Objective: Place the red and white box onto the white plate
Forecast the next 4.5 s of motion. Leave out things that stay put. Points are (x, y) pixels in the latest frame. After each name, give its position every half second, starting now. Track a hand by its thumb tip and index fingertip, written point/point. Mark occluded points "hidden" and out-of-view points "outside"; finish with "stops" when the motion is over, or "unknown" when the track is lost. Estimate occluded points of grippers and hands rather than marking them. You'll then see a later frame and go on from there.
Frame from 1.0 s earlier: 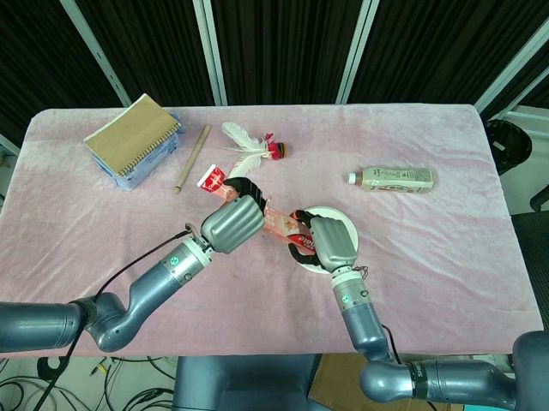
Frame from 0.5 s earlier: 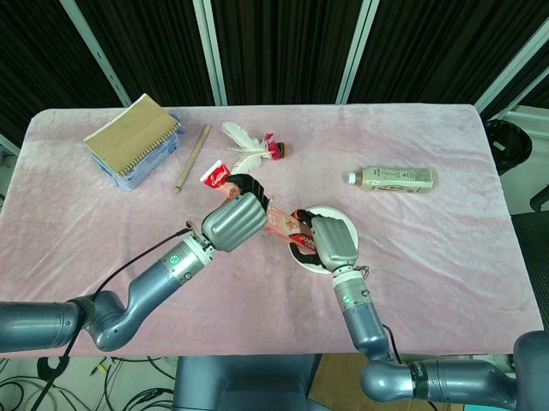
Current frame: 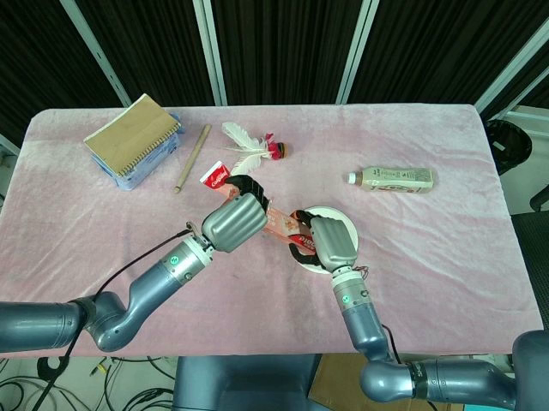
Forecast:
red and white Colgate toothpaste box: (270, 218) (274, 216) (286, 211) (305, 211) (314, 212) (319, 227) (319, 236) stops
left robot hand: (229, 199)/(226, 181) (236, 198)/(230, 180) (251, 196)/(254, 173) (258, 199)/(288, 167) (256, 203)/(284, 164) (185, 221)/(221, 179) (136, 234)/(167, 187) (115, 251)/(137, 198) (95, 282)/(108, 226) (77, 302)/(83, 244)
right robot hand: (290, 244)/(292, 214) (290, 242)/(292, 212) (290, 233)/(298, 202) (300, 231)/(314, 193) (305, 223)/(316, 193) (315, 240)/(324, 213) (320, 250)/(324, 223) (320, 258)/(323, 214) (359, 278)/(358, 224) (413, 300)/(410, 244)

